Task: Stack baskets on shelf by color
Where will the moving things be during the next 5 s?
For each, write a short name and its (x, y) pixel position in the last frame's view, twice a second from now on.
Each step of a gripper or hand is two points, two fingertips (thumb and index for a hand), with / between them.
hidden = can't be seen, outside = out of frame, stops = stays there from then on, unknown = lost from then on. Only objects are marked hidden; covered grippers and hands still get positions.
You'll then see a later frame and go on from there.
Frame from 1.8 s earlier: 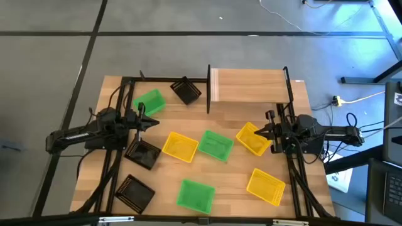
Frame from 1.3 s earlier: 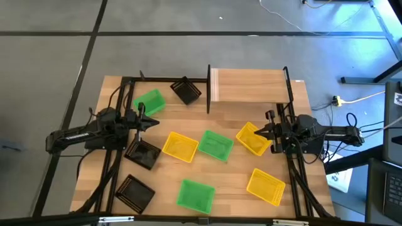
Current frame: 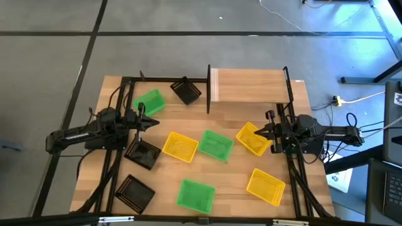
robot's left gripper: (159, 123)/(159, 123) (158, 118)/(158, 118) (154, 107)/(154, 107) (159, 110)/(159, 110) (162, 108)/(162, 109) (157, 111)/(159, 112) (157, 108)/(159, 109) (159, 106)/(161, 108) (159, 106)/(161, 108) (160, 107)/(162, 109) (163, 108)/(163, 108)
robot's right gripper: (254, 133)/(254, 133) (254, 133)/(254, 133) (254, 133)/(254, 133) (254, 133)/(254, 133) (254, 133)/(254, 133) (254, 130)/(254, 130) (254, 122)/(254, 122) (256, 120)/(256, 120) (255, 120)/(255, 120) (256, 121)/(256, 121) (256, 124)/(256, 124)

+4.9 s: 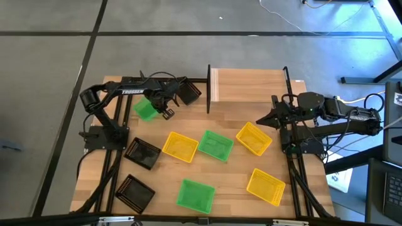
green plastic basket: (150, 105) (160, 89) (192, 77) (210, 76) (216, 80) (220, 81) (221, 79) (221, 80) (221, 85) stops
robot's left gripper: (162, 110)/(162, 110) (172, 97)/(172, 97) (193, 91)/(193, 91) (207, 87)/(207, 87) (211, 91)/(211, 91) (214, 92)/(214, 92) (218, 89)/(218, 89) (215, 91)/(215, 91) (214, 95)/(214, 95) stops
robot's right gripper: (256, 123)/(256, 123) (256, 124)/(256, 124) (256, 123)/(256, 123) (256, 124)/(256, 123) (256, 123)/(256, 123) (256, 123)/(256, 123) (256, 123)/(256, 123) (256, 123)/(256, 123) (255, 109)/(255, 109) (253, 103)/(253, 103) (253, 103)/(253, 103)

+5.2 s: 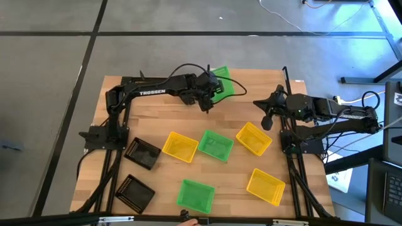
robot's left gripper: (214, 95)/(214, 95) (215, 96)/(215, 96) (215, 95)/(215, 95) (216, 95)/(215, 95) (217, 88)/(215, 89) (216, 92)/(214, 93) (216, 91)/(213, 92) (213, 86)/(211, 89) (194, 101)/(195, 104) (191, 107)/(192, 110) (188, 107)/(189, 110)
robot's right gripper: (253, 103)/(253, 103) (253, 103)/(253, 103) (253, 103)/(253, 103) (253, 103)/(253, 103) (253, 103)/(253, 103) (253, 103)/(253, 103) (253, 103)/(253, 103) (253, 103)/(253, 103) (253, 103)/(253, 103) (251, 110)/(251, 110) (266, 127)/(266, 126)

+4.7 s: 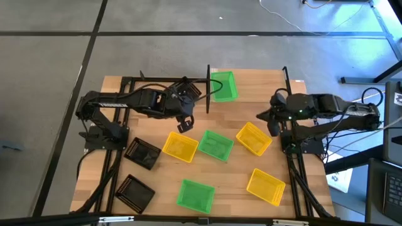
yellow plastic basket: (254, 139) (254, 139) (254, 139) (254, 139) (252, 137) (254, 132) (262, 99) (256, 82) (251, 83) stops
robot's right gripper: (256, 117)/(256, 117) (265, 134)/(267, 132) (262, 137)/(265, 134) (261, 133)/(264, 130) (259, 136)/(261, 135) (264, 131)/(264, 131) (272, 99)/(273, 99) (265, 84)/(265, 84) (260, 85)/(260, 85) (256, 85)/(259, 85) (266, 76)/(268, 75)

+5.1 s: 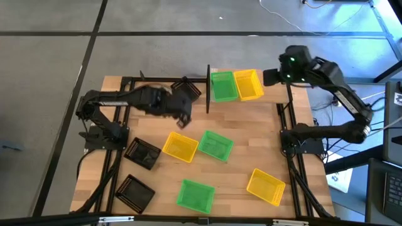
human hand: outside outside outside (166, 219)/(163, 215) (161, 214)/(156, 211) (160, 211)/(152, 208) (158, 208)/(148, 206) (159, 206)/(148, 204) (159, 205)/(148, 204) stops
robot's left gripper: (180, 106)/(182, 108) (176, 88)/(178, 89) (180, 92)/(179, 95) (185, 96)/(184, 98) (184, 87)/(183, 89) (178, 90)/(177, 92) (181, 94)/(180, 96) stops

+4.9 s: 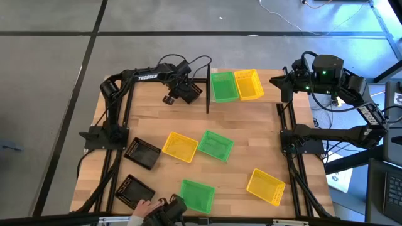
black plastic basket: (187, 90) (186, 89) (181, 84) (179, 66) (190, 70) (194, 75) (196, 78) stops
human hand: (161, 203)/(150, 202) (161, 207)/(154, 203) (155, 213)/(151, 210) outside outside outside outside outside outside outside outside
robot's left gripper: (181, 95)/(180, 97) (179, 95)/(179, 95) (175, 91)/(175, 91) (172, 73)/(172, 73) (183, 77)/(183, 77) (188, 82)/(188, 82) stops
robot's right gripper: (269, 81)/(270, 79) (269, 81)/(270, 79) (269, 81)/(270, 79) (267, 81)/(268, 79) (247, 74)/(248, 71) (228, 77)/(229, 73) (218, 81)/(218, 78) (214, 84)/(215, 81) (215, 81)/(216, 79) (212, 84)/(214, 77) (211, 79)/(214, 74)

